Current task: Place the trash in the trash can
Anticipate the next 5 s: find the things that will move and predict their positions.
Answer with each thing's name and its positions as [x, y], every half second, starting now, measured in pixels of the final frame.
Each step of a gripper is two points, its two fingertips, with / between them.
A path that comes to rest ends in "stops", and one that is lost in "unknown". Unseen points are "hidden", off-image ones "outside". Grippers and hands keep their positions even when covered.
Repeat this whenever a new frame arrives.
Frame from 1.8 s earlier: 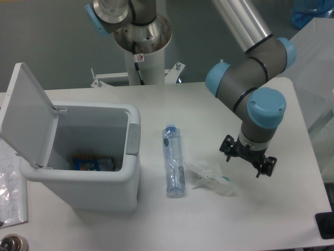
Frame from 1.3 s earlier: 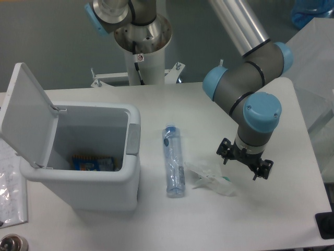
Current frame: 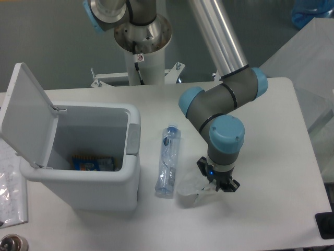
crumpled white plastic wrapper: [197, 187] [191, 186] [185, 185] [171, 181] [130, 162] [98, 150] [98, 162] stops
gripper: [215, 187]/[215, 187] [228, 190]/[228, 190] [224, 196]/[224, 196] [195, 174]/[195, 174] [133, 144]/[133, 144] [135, 148]/[102, 126] [164, 161]/[129, 141] [218, 195]/[182, 179] [202, 194]/[172, 181] [186, 188]/[159, 177] [185, 187]/[159, 177]

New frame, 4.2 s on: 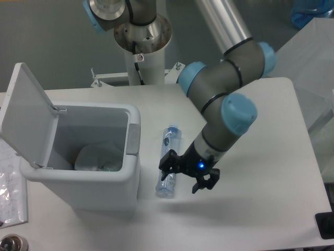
clear plastic bottle: [168, 162] [168, 162] [169, 162] [171, 162] [175, 164] [182, 168] [190, 175] [192, 182] [179, 170] [135, 152] [91, 150]
gripper: [192, 189]/[164, 177] [185, 188]/[158, 177] [185, 188]/[160, 178] [185, 188]/[162, 179] [178, 186]/[168, 182] [186, 190]/[175, 186] [204, 198]/[190, 193] [210, 198]/[193, 191] [191, 181]/[172, 171] [146, 153]/[126, 140] [96, 159]/[78, 145]

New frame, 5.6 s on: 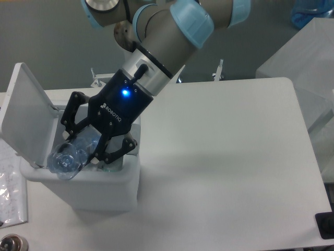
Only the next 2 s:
clear plastic bottle: [75, 153] [91, 153] [108, 154] [111, 154] [111, 154]
gripper: [81, 168]/[63, 152] [94, 169]/[61, 137] [167, 176]/[129, 148] [257, 188]/[219, 174] [279, 178]/[246, 163]

